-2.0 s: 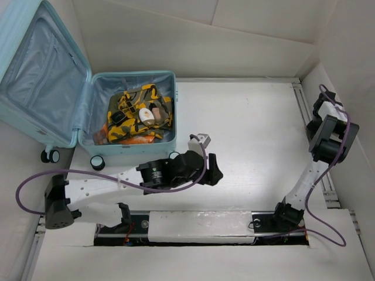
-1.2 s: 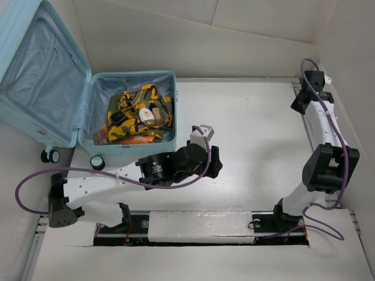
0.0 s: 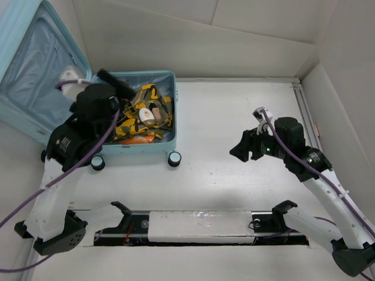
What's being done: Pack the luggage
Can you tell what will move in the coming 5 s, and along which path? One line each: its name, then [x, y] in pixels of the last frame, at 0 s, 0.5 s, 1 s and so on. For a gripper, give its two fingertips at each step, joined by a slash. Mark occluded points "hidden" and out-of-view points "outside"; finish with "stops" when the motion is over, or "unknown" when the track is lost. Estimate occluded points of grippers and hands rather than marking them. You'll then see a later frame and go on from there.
light blue suitcase: [79, 89] [79, 89] [79, 89] [85, 90] [99, 93] [114, 98] [121, 103] [126, 107] [126, 107] [142, 107] [148, 107]
robot's left gripper: [107, 103]/[126, 83] [43, 116]/[58, 92] [17, 132]/[30, 109] [14, 123]/[20, 111] [72, 107]/[75, 105] [148, 124]/[165, 120] [173, 80]/[185, 83] [86, 56]/[91, 48] [72, 88]/[74, 81] [93, 94]/[96, 89] [189, 114]/[193, 112]
robot's right gripper: [230, 151]/[240, 147] [218, 174]/[225, 165] [215, 176]/[221, 165] [214, 174]/[221, 164] [211, 173]/[219, 164] [204, 162]/[214, 157] [204, 142]/[213, 139] [207, 122]/[207, 122] [194, 103]/[194, 103] [190, 107]/[190, 107] [234, 116]/[234, 116]

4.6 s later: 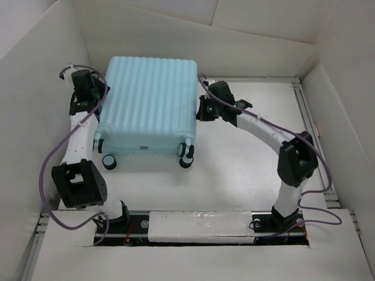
light blue suitcase: [148, 107] [148, 107] [149, 107] [161, 108] [193, 114] [209, 120] [199, 123] [193, 124] [190, 125] [215, 121] [226, 120]
robot's left gripper: [106, 91]/[110, 86] [176, 110]/[181, 106] [86, 68]/[87, 66] [104, 105]/[105, 104] [147, 117]/[148, 117] [189, 154]/[191, 154] [140, 85]/[147, 80] [135, 100]/[139, 96] [138, 135]/[141, 132] [148, 134]/[157, 131] [147, 85]/[155, 79]
robot's right gripper: [198, 117]/[198, 117] [243, 115]/[243, 115] [228, 113]/[228, 113] [218, 101]/[218, 101] [242, 100]/[242, 100] [239, 73]/[239, 73] [235, 62]/[248, 62] [264, 132]/[264, 132] [235, 107]/[235, 107] [218, 59]/[223, 60] [296, 113]/[296, 113]

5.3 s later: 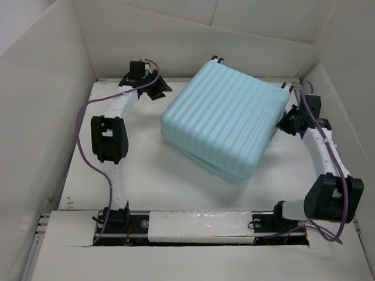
light blue suitcase: [226, 120] [216, 119] [207, 117] [202, 117] [200, 117] [193, 118] [188, 119] stops
robot's left gripper: [166, 95]/[172, 90] [153, 125]/[158, 121] [143, 119]/[152, 113] [136, 135]/[142, 133] [148, 159]/[149, 159] [157, 168]/[158, 167] [155, 152]/[157, 152] [155, 153]/[157, 153] [136, 91]/[138, 91] [190, 40]/[194, 40] [193, 158]/[197, 159]
robot's right gripper: [278, 125]/[278, 125] [247, 101]/[247, 101] [247, 94]/[255, 96] [256, 130]/[259, 131] [258, 142]/[258, 142] [244, 149]/[244, 149] [234, 153]/[234, 153] [236, 160]/[240, 159] [235, 155]/[240, 153] [233, 154]/[239, 152] [231, 154]/[236, 151]

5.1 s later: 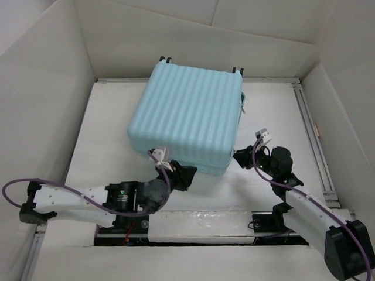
robot's left gripper: [193, 167]/[196, 167] [183, 177]/[193, 177] [198, 171]/[206, 171] [204, 171]/[211, 172] [205, 171]/[211, 171] [208, 165]/[214, 165] [214, 162]/[220, 162] [215, 161]/[220, 161] [182, 152]/[194, 153] [160, 103]/[182, 97] [102, 99]/[104, 97]
robot's right gripper: [232, 154]/[236, 151] [232, 152]/[234, 150] [232, 152]/[232, 152] [231, 151]/[234, 150] [230, 149]/[230, 149] [234, 158]/[234, 158] [227, 168]/[227, 168] [220, 166]/[220, 166] [220, 168]/[220, 168] stops

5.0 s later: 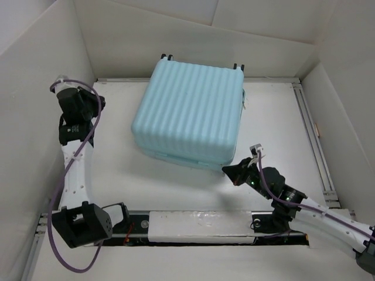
light blue suitcase: [190, 114] [193, 115] [219, 116] [232, 115] [233, 115] [233, 115] [233, 115] [233, 115] [231, 116] [226, 118] [212, 117]
robot's left gripper: [102, 99]/[104, 97] [136, 125]/[137, 123] [175, 138]/[177, 137] [191, 155]/[192, 154] [176, 140]/[184, 136] [166, 107]/[180, 99] [165, 97]/[173, 85] [170, 79]/[175, 68] [181, 79]/[186, 68] [178, 81]/[179, 74] [140, 109]/[138, 101]
robot's right gripper: [222, 169]/[222, 169] [221, 169]/[221, 169] [212, 167]/[212, 167] [182, 187]/[182, 187] [200, 188]/[201, 187] [246, 150]/[256, 151] [235, 167]/[245, 166] [228, 174]/[237, 171] [225, 173]/[237, 169] [231, 164]/[245, 163] [229, 152]/[241, 150]

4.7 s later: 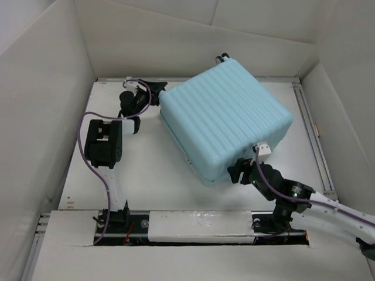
light blue suitcase: [223, 119] [203, 116] [193, 114] [192, 114] [192, 113] [192, 113] [197, 113] [202, 114] [200, 113] stops
robot's left gripper: [166, 90]/[166, 83] [136, 115]/[135, 106] [133, 115]/[136, 105] [133, 120]/[136, 110] [133, 121]/[136, 111] [133, 120]/[135, 110] [140, 124]/[143, 116] [141, 127]/[145, 118] [141, 121]/[143, 112] [139, 118]/[141, 109] [140, 117]/[142, 108]
robot's right gripper: [229, 167]/[242, 164] [233, 146]/[246, 144] [229, 170]/[234, 167] [225, 166]/[232, 163] [225, 166]/[230, 163] [222, 168]/[224, 167] [205, 173]/[205, 173] [227, 178]/[232, 179] [232, 175]/[243, 177] [233, 157]/[245, 155] [234, 157]/[244, 154]

